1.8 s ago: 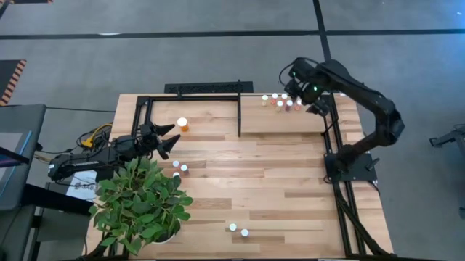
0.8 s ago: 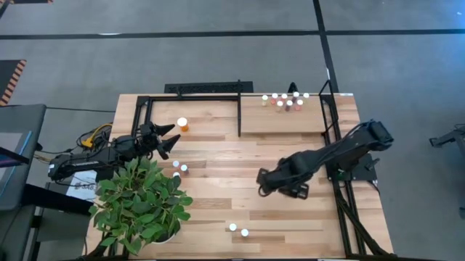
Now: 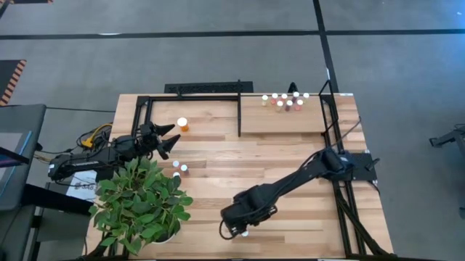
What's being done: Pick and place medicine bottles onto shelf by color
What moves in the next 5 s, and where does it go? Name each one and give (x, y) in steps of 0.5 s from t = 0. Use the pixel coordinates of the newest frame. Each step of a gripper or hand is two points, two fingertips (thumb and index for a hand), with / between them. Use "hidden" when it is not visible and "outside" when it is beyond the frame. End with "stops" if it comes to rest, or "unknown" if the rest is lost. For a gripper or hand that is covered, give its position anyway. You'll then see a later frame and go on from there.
pink bottle with white cap: (245, 233) hidden hidden hidden hidden hidden hidden hidden hidden hidden (288, 118)
robot's right gripper: (243, 229)/(257, 221) (246, 240)/(257, 228) (243, 240)/(253, 226) (240, 241)/(250, 228) (241, 239)/(250, 227) (241, 237)/(247, 230) (247, 234)/(251, 229) (254, 211)/(258, 206) (266, 176)/(271, 172) (283, 151)/(289, 150) (282, 118)/(288, 120)

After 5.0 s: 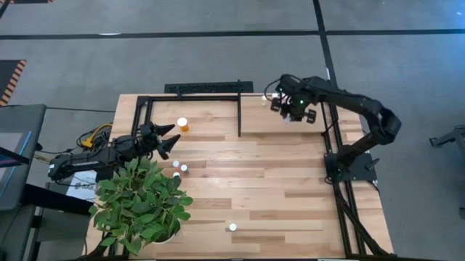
pink bottle with white cap: (288, 118) (291, 116) (295, 114) (295, 113) (296, 112) hidden hidden hidden (296, 112) stops
robot's right gripper: (282, 118)/(288, 120) (293, 112)/(299, 114) (290, 113)/(296, 115) (291, 111)/(296, 113) (289, 110)/(300, 113) (289, 117)/(301, 119) (279, 140)/(292, 139) (259, 186)/(272, 186) (249, 222)/(261, 214) (239, 237)/(246, 224) (231, 233)/(239, 221)

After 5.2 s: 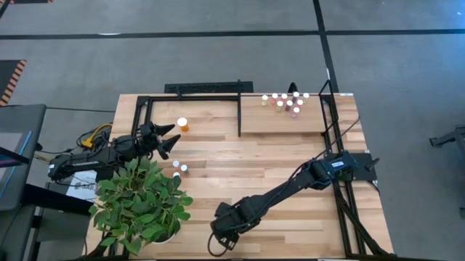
yellow-green bottle with white cap: hidden hidden hidden hidden hidden hidden hidden (287, 133) (302, 130) (303, 125) (301, 124)
robot's right gripper: (230, 234)/(237, 221) (228, 232)/(235, 219) (230, 233)/(237, 220) (231, 227)/(235, 221) (231, 208)/(236, 204) (236, 171)/(242, 168) (255, 145)/(260, 143) (291, 129)/(296, 131) (300, 130)/(303, 134) (303, 121)/(305, 127) (303, 121)/(303, 127)

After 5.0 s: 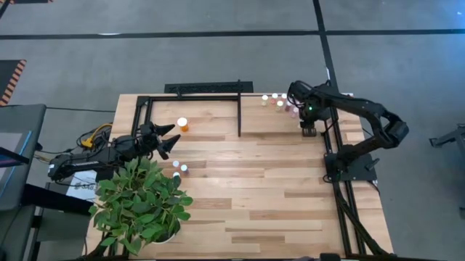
yellow-green bottle with white cap: (301, 124) (304, 120) (305, 117) stops
gloved human hand: outside (317, 259)/(323, 253) (314, 255)/(320, 249) (313, 252)/(320, 245) (313, 252)/(321, 244) (318, 252)/(325, 246) (322, 252)/(331, 245) (314, 257)/(321, 249) outside outside outside
robot's right gripper: (303, 121)/(303, 127) (308, 118)/(308, 123) (306, 116)/(306, 121) (306, 112)/(306, 118) (306, 111)/(306, 119) (306, 108)/(307, 119) (307, 105)/(308, 116) (305, 89)/(309, 100) (291, 84)/(296, 89) (280, 115)/(281, 116) (275, 149)/(274, 149)

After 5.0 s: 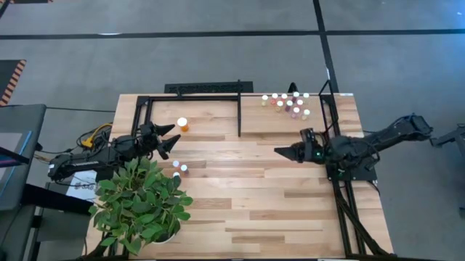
robot's left gripper: (175, 125)/(180, 134) (175, 125)/(180, 134) (175, 125)/(180, 134) (175, 125)/(180, 134) (175, 125)/(180, 134) (175, 125)/(180, 134) (175, 125)/(180, 134) (175, 125)/(180, 134) (171, 120)/(175, 126) (165, 111)/(169, 121) (172, 104)/(183, 107)
robot's right gripper: (275, 149)/(274, 149) (293, 149)/(292, 148) (292, 158)/(291, 157) (289, 162)/(289, 161) (288, 160)/(288, 159) (288, 160)/(288, 159) (291, 164)/(292, 163) stops

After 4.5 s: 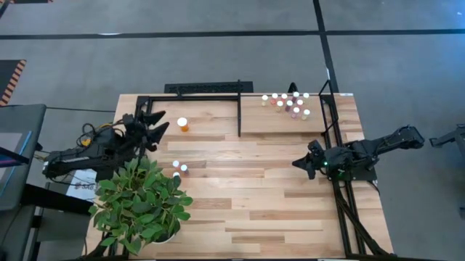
orange bottle with white cap: (183, 125) (183, 125) (183, 125) (183, 125) (183, 125) (183, 125) (183, 125) (187, 126) (196, 131) (204, 146) (213, 160)
robot's left gripper: (165, 111)/(169, 121) (172, 104)/(183, 107) (179, 111)/(193, 108) (182, 122)/(195, 118) (179, 122)/(191, 117) (179, 126)/(191, 119) (180, 127)/(190, 121) (183, 127)/(190, 124) (193, 130)/(200, 127) (200, 145)/(208, 143) (206, 163)/(214, 163)

